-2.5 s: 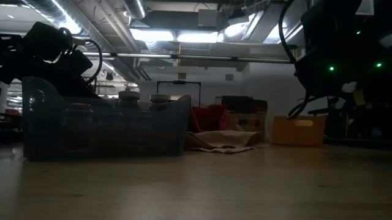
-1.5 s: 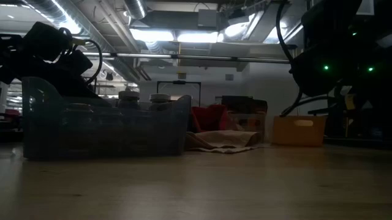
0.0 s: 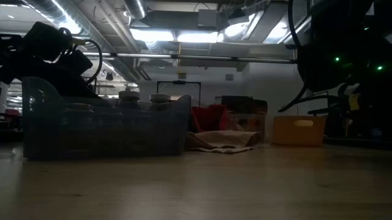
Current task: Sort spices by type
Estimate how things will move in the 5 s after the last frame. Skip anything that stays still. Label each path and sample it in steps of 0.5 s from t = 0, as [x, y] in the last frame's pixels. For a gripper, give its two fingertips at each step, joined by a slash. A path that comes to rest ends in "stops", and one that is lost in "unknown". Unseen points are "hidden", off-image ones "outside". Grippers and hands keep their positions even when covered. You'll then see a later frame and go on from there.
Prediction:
translucent plastic bin: [105, 125] [105, 125] [105, 125] [105, 125] [105, 125] [105, 125] [105, 125] [109, 125] [115, 125] [121, 126] [123, 126]
clear jar of orange-brown spice: hidden hidden hidden [310, 84] [263, 76] [197, 75] [166, 83] [163, 100] [162, 110] [160, 118] [157, 122]
robot's right gripper: outside outside outside [366, 96]/[374, 98] [255, 57]/[269, 68] [191, 64]/[203, 77] [161, 71]/[171, 81] [161, 91]/[170, 99] [158, 97]/[166, 103] [156, 110]/[164, 115] [150, 108]/[159, 113]

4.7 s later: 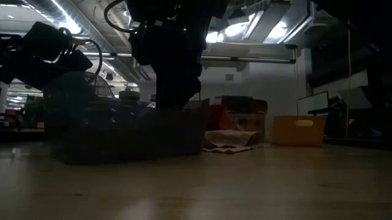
clear jar of orange-brown spice: [159, 120] [156, 123] [156, 123] [155, 125] [153, 128] [152, 130] stops
robot's left gripper: [109, 109]/[107, 108] [109, 109]/[107, 108] [109, 109]/[107, 108] [115, 99]/[113, 97] [116, 93]/[114, 91] [116, 75]/[114, 73] [108, 30]/[103, 24] [97, 49]/[91, 43] [104, 59]/[99, 54] stops
robot's right gripper: [155, 110]/[163, 115] [150, 108]/[159, 113] [151, 108]/[160, 113] [151, 108]/[161, 113] [151, 112]/[160, 117] [149, 115]/[161, 119] [147, 114]/[159, 119] [143, 113]/[155, 118] [123, 103]/[137, 111] [116, 99]/[131, 108] [116, 99]/[131, 108]

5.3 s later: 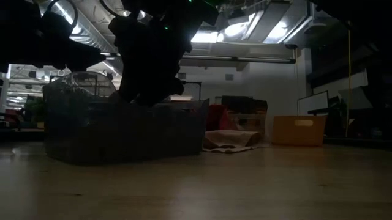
robot's right gripper: [117, 100]/[131, 108] [117, 100]/[136, 110] [157, 77]/[169, 93] [219, 63]/[217, 76] [224, 23]/[219, 38] [304, 30]/[302, 39] [325, 40]/[332, 49] outside outside outside outside

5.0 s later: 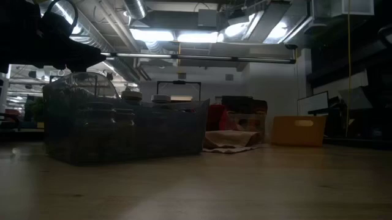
dark spice jar: hidden hidden [313, 93] [289, 86] [291, 112] [292, 130] stops
robot's right gripper: outside outside [307, 94]/[315, 96] [277, 81]/[283, 82] [289, 108]/[295, 107] [287, 129]/[294, 128] [287, 131]/[295, 130] [295, 124]/[307, 121] [293, 97]/[304, 95] [311, 53]/[321, 58] outside

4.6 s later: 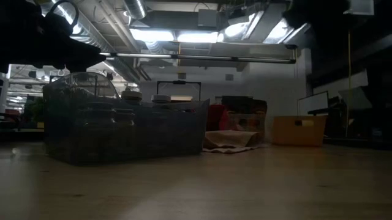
robot's right gripper: [320, 48]/[331, 53] outside outside outside outside outside outside outside outside outside outside

